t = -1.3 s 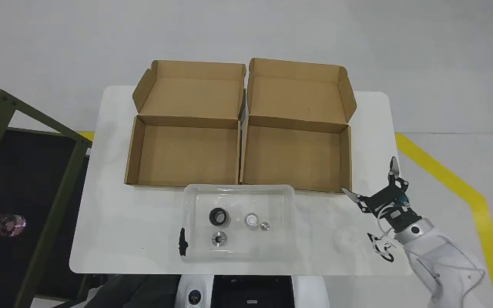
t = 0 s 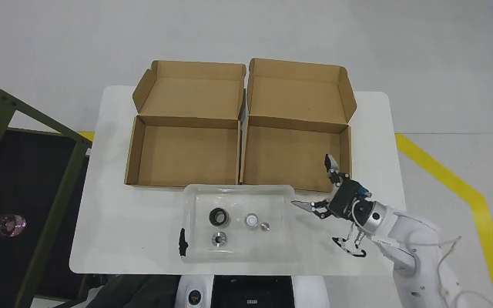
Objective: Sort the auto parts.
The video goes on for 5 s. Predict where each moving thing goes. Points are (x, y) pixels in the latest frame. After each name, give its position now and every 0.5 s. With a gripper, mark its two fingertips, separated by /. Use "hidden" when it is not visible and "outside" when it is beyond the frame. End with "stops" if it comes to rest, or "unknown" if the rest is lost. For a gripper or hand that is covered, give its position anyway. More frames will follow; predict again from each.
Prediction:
small clear bottle with white cap: (252, 220) (252, 220) (252, 220) (252, 220) (252, 220) (250, 208) (248, 196) (255, 175) (264, 155) (265, 149) (263, 147)
robot's right gripper: (291, 205)/(321, 157) (255, 234)/(269, 175) (244, 258)/(247, 196) (245, 256)/(247, 199) (246, 245)/(250, 196) (240, 225)/(241, 212) (238, 207)/(241, 193) (246, 181)/(250, 166) (259, 156)/(264, 144) (256, 148)/(261, 138) (253, 150)/(258, 136)

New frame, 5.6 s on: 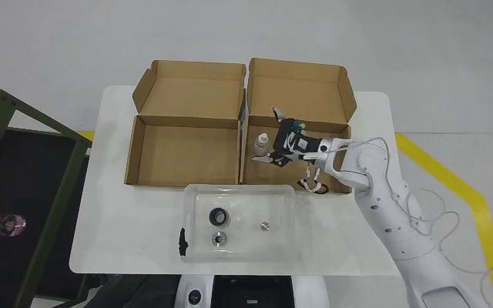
small silver metal fitting: (265, 226) (265, 226) hidden (265, 226) (265, 226) (265, 226) (265, 226) (258, 225) (244, 213) (247, 187) (258, 170)
robot's right gripper: (252, 162)/(270, 113) (251, 204)/(262, 145) (251, 246)/(251, 186) (259, 250)/(254, 195) (265, 253)/(255, 201) (267, 245)/(258, 206) (263, 238)/(257, 217) (253, 228)/(252, 224) (241, 216)/(241, 211) (244, 190)/(244, 185) (253, 174)/(254, 168)

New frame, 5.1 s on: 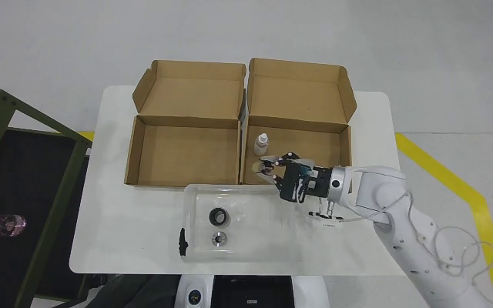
small silver metal fitting: (260, 167) (273, 158) (279, 154) stops
robot's right gripper: (257, 170)/(258, 165) (269, 160)/(270, 156) (276, 154)/(277, 150) (273, 156)/(274, 152) (275, 165)/(289, 123) (262, 181)/(280, 130) (234, 216)/(245, 158) (219, 239)/(224, 180) (213, 248)/(215, 195) (213, 239)/(214, 202) (215, 231)/(217, 199)

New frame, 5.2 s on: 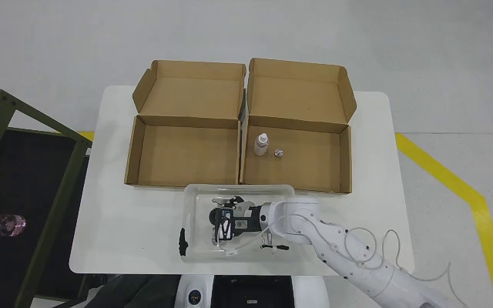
black cylindrical bushing: (220, 217) (215, 214) (211, 205) (209, 189) (210, 169) (210, 154) (212, 146) (215, 145) stops
robot's right gripper: (214, 232)/(216, 199) (210, 226)/(211, 204) (205, 219)/(207, 195) (202, 201)/(206, 176) (203, 181)/(208, 156) (203, 166)/(208, 143) (205, 157)/(210, 136) (208, 153)/(213, 134) (210, 154)/(214, 135) (207, 157)/(213, 129) (193, 162)/(199, 132)

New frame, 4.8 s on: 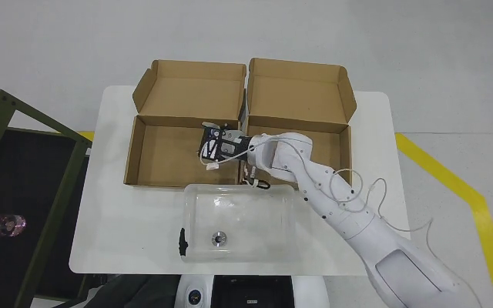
silver flanged sleeve: (220, 239) (220, 239) (220, 239) (220, 239) (220, 239) (219, 237) (217, 230) (215, 223) (213, 209) (211, 191) (209, 176)
robot's right gripper: (198, 155)/(206, 125) (189, 186)/(193, 156) (197, 232)/(196, 202) (206, 249)/(203, 220) (210, 254)/(206, 226) (215, 252)/(211, 225) (215, 250)/(211, 225) (210, 238)/(208, 223) (206, 218)/(205, 203) (203, 200)/(204, 183) (199, 184)/(202, 167)

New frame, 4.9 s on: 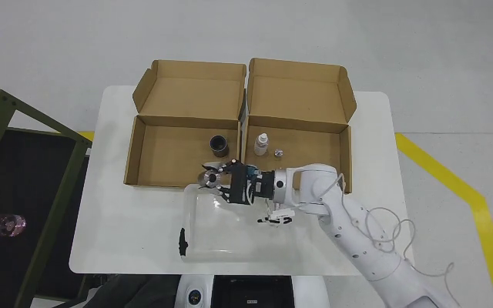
silver flanged sleeve: (210, 179) (207, 165) (206, 165) (208, 165) (210, 166) stops
robot's right gripper: (200, 187)/(202, 170) (199, 173)/(201, 156) (199, 171)/(200, 156) (200, 174)/(200, 160) (202, 175)/(202, 162) (206, 176)/(206, 163) (207, 178)/(206, 164) (204, 176)/(202, 159) (196, 168)/(196, 149) (202, 171)/(203, 151) (254, 161)/(264, 138)

